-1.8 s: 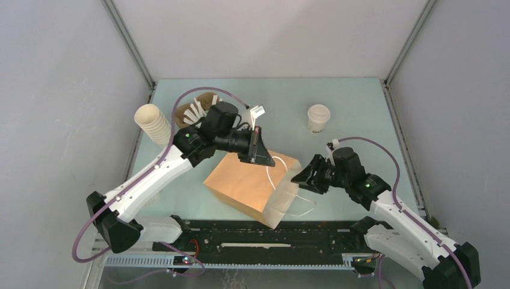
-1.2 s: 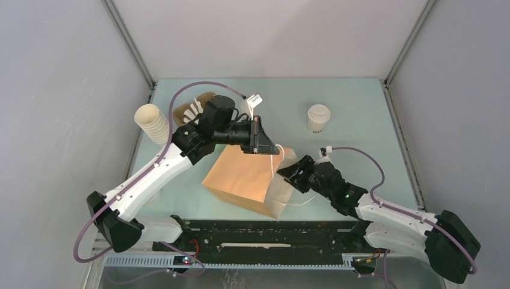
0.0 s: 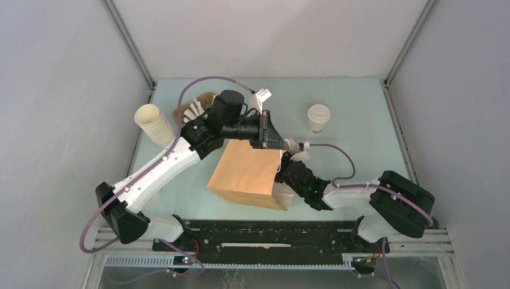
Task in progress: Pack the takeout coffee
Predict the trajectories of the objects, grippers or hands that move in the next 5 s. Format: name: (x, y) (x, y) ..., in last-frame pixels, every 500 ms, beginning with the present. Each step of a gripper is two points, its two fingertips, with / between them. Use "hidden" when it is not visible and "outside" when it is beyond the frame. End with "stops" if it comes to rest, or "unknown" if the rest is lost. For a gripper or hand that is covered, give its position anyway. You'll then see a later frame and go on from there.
brown paper bag: (249, 176) (248, 175) (250, 174) (253, 172) (262, 171) (269, 169) (267, 165) (265, 162) (262, 162) stops
brown pulp cup carrier: hidden hidden hidden hidden (273, 162) (273, 155) (270, 152) (266, 148) (264, 144) stops
robot's left gripper: (288, 147)/(288, 147) (283, 148)/(283, 148) (279, 150)/(279, 150) (265, 142)/(265, 142) (257, 137)/(257, 137) (254, 124)/(254, 124) (244, 130)/(244, 130) (228, 130)/(236, 128) (219, 108)/(231, 109) (243, 121)/(249, 120) (249, 119)/(249, 119)
robot's right gripper: (257, 161)/(262, 166) (255, 153)/(259, 157) (255, 156)/(255, 156) (265, 146)/(265, 146) (287, 145)/(287, 145) (295, 120)/(295, 120) (287, 125)/(287, 125) (280, 120)/(280, 120) (280, 112)/(280, 112) stops

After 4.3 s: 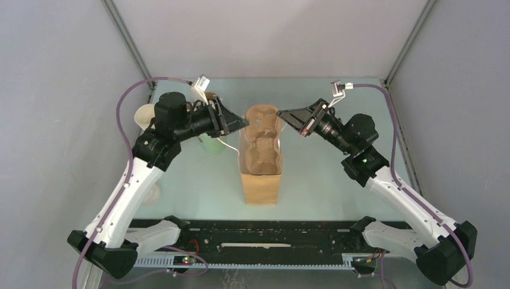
brown paper bag: (261, 162) (261, 162) (261, 164) (261, 163) (261, 163) (261, 162) (261, 162) (261, 162) (259, 162) (254, 162) (247, 160)
brown pulp cup carrier: (262, 141) (262, 141) (262, 141) (261, 142) (260, 143) (258, 144) (258, 144) (258, 145) (257, 146) (253, 146) (246, 146)
robot's left gripper: (241, 124)/(248, 122) (247, 120)/(250, 119) (247, 120)/(247, 120) (244, 121)/(244, 121) (244, 122)/(244, 122) (245, 122)/(245, 122) (246, 122)/(246, 122) (247, 123)/(247, 123) (247, 123)/(247, 123) (241, 123)/(246, 123) (202, 116)/(220, 114)
robot's right gripper: (279, 112)/(279, 112) (278, 112)/(278, 112) (278, 112)/(278, 112) (273, 111)/(284, 103) (267, 119)/(269, 104) (261, 117)/(261, 99) (256, 117)/(255, 101) (254, 118)/(253, 104) (252, 115)/(252, 108) (253, 114)/(253, 112) (253, 120)/(253, 119)

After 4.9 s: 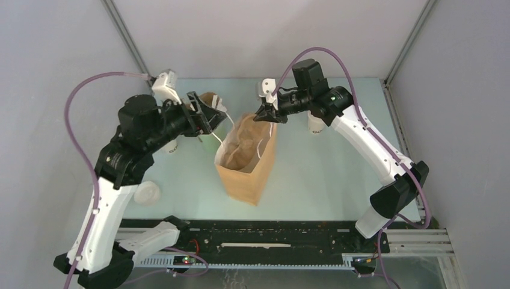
brown paper bag: (247, 160) (249, 162) (247, 164) (247, 164) (244, 162) (247, 173) (249, 175) (246, 175) (243, 177) (242, 179) (240, 180)
brown pulp cup carrier: (245, 145) (246, 148) (245, 148) (245, 148) (270, 153) (271, 174) (267, 175) (262, 175) (259, 179) (257, 180) (254, 179)
robot's left gripper: (208, 115)/(225, 113) (199, 124)/(218, 118) (210, 126)/(226, 120) (227, 122)/(227, 122) (255, 125)/(255, 125) (260, 146)/(260, 146) (261, 146)/(261, 146) (263, 145)/(263, 145) (263, 147)/(263, 147) (262, 153)/(262, 153) (261, 155)/(261, 155)
robot's right gripper: (253, 119)/(253, 118) (251, 124)/(251, 123) (254, 123)/(254, 123) (254, 122)/(254, 122) (282, 126)/(282, 126) (290, 158)/(290, 158) (284, 158)/(284, 158) (275, 165)/(275, 165) (269, 162)/(269, 162) (269, 170)/(269, 170) (263, 162)/(263, 162)

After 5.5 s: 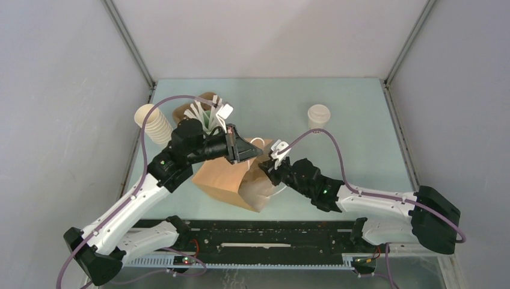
brown paper bag: (237, 177) (247, 172) (247, 175) (246, 176) (246, 177) (246, 178) (248, 178) (250, 174) (253, 166) (249, 167) (245, 165)
robot's left gripper: (263, 151)/(263, 151) (271, 146)/(271, 146) (271, 146)/(271, 146) (269, 146)/(269, 146) (267, 147)/(267, 147) (266, 150)/(266, 150) (259, 150)/(259, 150) (263, 146)/(263, 146) (251, 125)/(251, 125) (240, 139)/(240, 139) (240, 144)/(240, 144)
robot's right gripper: (259, 164)/(259, 164) (267, 164)/(267, 164) (257, 164)/(259, 162) (257, 164)/(259, 162) (256, 162)/(259, 159) (254, 166)/(266, 155) (265, 166)/(284, 150) (296, 152)/(318, 147) (322, 138)/(346, 140) (276, 137)/(297, 138) (248, 133)/(263, 136)

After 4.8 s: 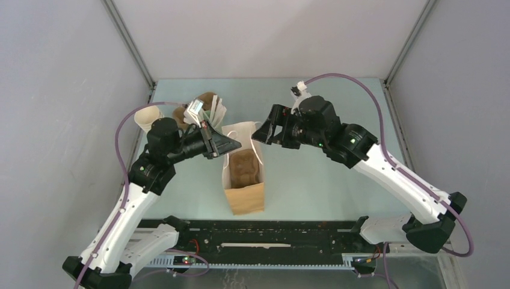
brown paper bag: (243, 168) (249, 160) (256, 155) (266, 160) (270, 161) (266, 162) stops
brown pulp cup carrier: (244, 171) (250, 164) (257, 160) (268, 166) stops
robot's left gripper: (240, 144)/(240, 144) (239, 144)/(239, 144) (226, 130)/(226, 130) (229, 141)/(234, 137) (202, 127)/(219, 124) (233, 111)/(249, 113) (247, 120)/(255, 124) (255, 125)/(257, 127) (259, 128)/(262, 130) (256, 123)/(266, 130) (257, 129)/(260, 132)
robot's right gripper: (253, 136)/(272, 139) (242, 130)/(247, 131) (280, 115)/(280, 115) (279, 125)/(279, 125) (269, 133)/(269, 133) (268, 138)/(268, 138) stops

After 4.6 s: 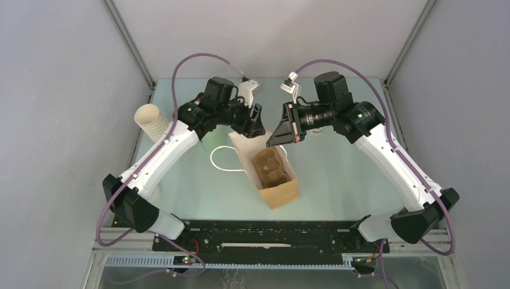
brown paper bag: (265, 165) (265, 164) (255, 168) (253, 173) (256, 177) (257, 177) (257, 176) (257, 176) (257, 176) (256, 175) (252, 165)
brown pulp cup carrier: (271, 168) (271, 168) (262, 172) (256, 178) (258, 181) (258, 180) (258, 180) (258, 179) (258, 179) (258, 178) (253, 161)
white lidded coffee cup: (319, 118) (319, 118) hidden (319, 118) (319, 118) (319, 118) (319, 119) (320, 119) (320, 119) (320, 121) (330, 126)
robot's left gripper: (256, 125)/(265, 132) (258, 130)/(259, 131) (243, 134)/(243, 134) (229, 146)/(229, 146) (228, 154)/(228, 154) (228, 154)/(228, 154) (229, 154)/(229, 154) (229, 154)/(229, 154) (229, 154)/(229, 154) (229, 154)/(229, 154) (235, 135)/(235, 135)
robot's right gripper: (267, 144)/(267, 144) (267, 142)/(267, 142) (281, 136)/(291, 133) (311, 119)/(334, 122) (312, 111)/(334, 110) (308, 110)/(330, 109) (311, 111)/(332, 110) (313, 112)/(333, 111) (313, 112)/(331, 112) (314, 112)/(332, 112) (332, 120)/(353, 119)

